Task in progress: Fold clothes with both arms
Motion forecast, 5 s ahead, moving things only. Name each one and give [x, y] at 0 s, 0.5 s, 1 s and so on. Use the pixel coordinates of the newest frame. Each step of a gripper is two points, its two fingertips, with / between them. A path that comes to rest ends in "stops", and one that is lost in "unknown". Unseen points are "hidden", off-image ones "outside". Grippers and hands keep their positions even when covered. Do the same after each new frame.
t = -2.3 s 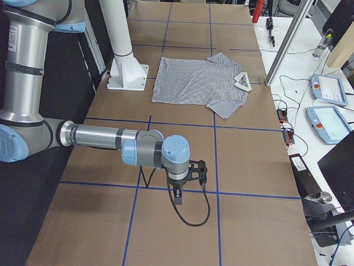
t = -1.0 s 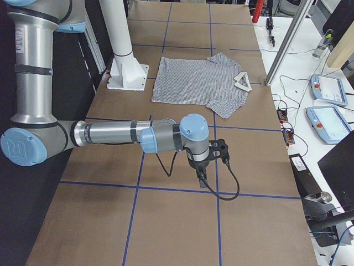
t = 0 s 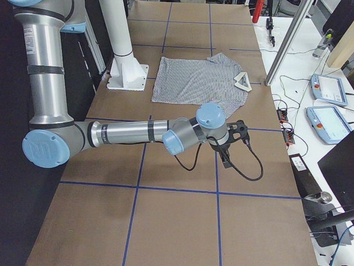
robot's left gripper: outside [224, 2]/[218, 6] [222, 9]/[216, 13] [222, 10]/[216, 14] stops
robot's right gripper: [222, 144]/[228, 163] [231, 113]/[232, 128] [233, 102]/[233, 113] [232, 108]/[232, 116] [228, 112]/[229, 118] [227, 114]/[227, 121] [226, 116]/[226, 122] [227, 117]/[227, 118] [227, 104]/[227, 104] [224, 86]/[224, 86] [224, 82]/[224, 82]

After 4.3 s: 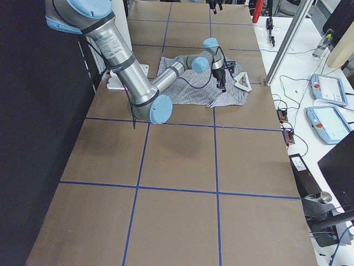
robot's left gripper: [221, 12]/[215, 16] [221, 12]/[215, 16] [220, 12]/[215, 16] [220, 12]/[215, 16] [220, 17]/[215, 21] [219, 31]/[218, 33] [223, 45]/[223, 47] [222, 51]/[222, 54] [221, 52]/[221, 55] stops
robot's right gripper: [225, 92]/[225, 93] [224, 83]/[224, 83] [224, 81]/[224, 81] [223, 78]/[222, 81] [227, 71]/[226, 79] [234, 78]/[237, 88] [232, 84]/[236, 95] stops

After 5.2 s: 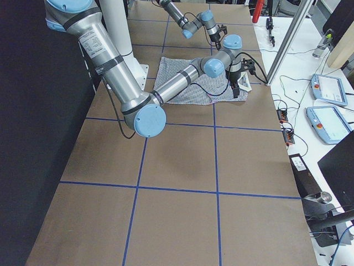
robot's left gripper: [222, 55]/[222, 55] [225, 57]/[225, 57] [223, 66]/[223, 67] [222, 68]/[223, 70] [214, 55]/[214, 61] [197, 50]/[196, 55] [176, 49]/[175, 54] [170, 53]/[170, 57] [169, 55]/[169, 59] [165, 58]/[165, 61] [164, 58]/[164, 61]
robot's right gripper: [232, 86]/[235, 98] [232, 86]/[235, 98] [232, 86]/[235, 98] [231, 85]/[235, 96] [218, 77]/[219, 89] [187, 76]/[186, 87] [169, 78]/[166, 89] stops

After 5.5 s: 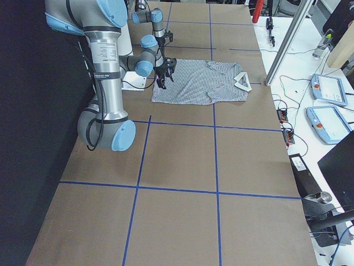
striped polo shirt: [200, 82] [200, 82] [200, 82] [200, 82] [200, 82] [200, 82] [200, 82] [199, 81] [196, 80] [189, 76] [192, 76]
robot's left gripper: [164, 58]/[163, 61] [163, 59]/[163, 59] [163, 59]/[163, 59] [163, 59]/[163, 59] [163, 58]/[163, 59] [163, 58]/[163, 58] [163, 58]/[163, 58] [163, 58]/[163, 59] [159, 49]/[159, 49] [154, 29]/[154, 29] [174, 33]/[174, 33]
robot's right gripper: [168, 78]/[165, 89] [167, 79]/[164, 90] [160, 86]/[157, 93] [156, 94]/[153, 100] [156, 98]/[153, 103] [155, 99]/[152, 103] [154, 99]/[152, 103] [154, 99]/[153, 99] [154, 90]/[154, 90] [149, 74]/[149, 74] [175, 70]/[175, 70]

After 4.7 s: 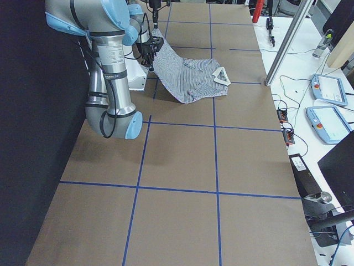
striped polo shirt: [187, 75] [195, 77] [201, 78] [202, 79] stops
robot's left gripper: [157, 30]/[157, 30] [183, 34]/[183, 34] [203, 40]/[203, 41] [214, 52]/[214, 52] [214, 54]/[214, 54] [213, 53]/[213, 54] [208, 45]/[207, 51] [191, 51]/[190, 55] [182, 58]/[182, 61] stops
robot's right gripper: [153, 71]/[153, 71] [187, 72]/[187, 72] [214, 80]/[214, 80] [223, 90]/[223, 91] [223, 94]/[223, 94] [223, 94]/[223, 97] [225, 93]/[226, 101] stops

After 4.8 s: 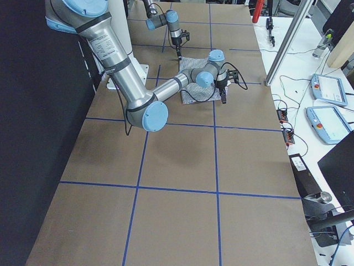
striped polo shirt: [204, 80] [204, 77] [205, 75] [210, 70] [218, 64] [219, 64] [220, 64] [220, 64] [220, 64] [219, 67] [218, 71]
robot's left gripper: [181, 58]/[181, 61] [181, 60]/[181, 60] [189, 56]/[189, 56] [213, 46]/[213, 46] [234, 46]/[234, 46] [235, 43]/[234, 46] [235, 40]/[233, 47] stops
robot's right gripper: [222, 93]/[224, 103] [222, 94]/[224, 103] [222, 94]/[224, 104] [222, 95]/[224, 105] [222, 95]/[224, 105] [222, 91]/[222, 101] [224, 77]/[222, 83] [225, 74]/[222, 80] [223, 77]/[220, 83] [223, 78]/[221, 83] [220, 81]/[220, 81]

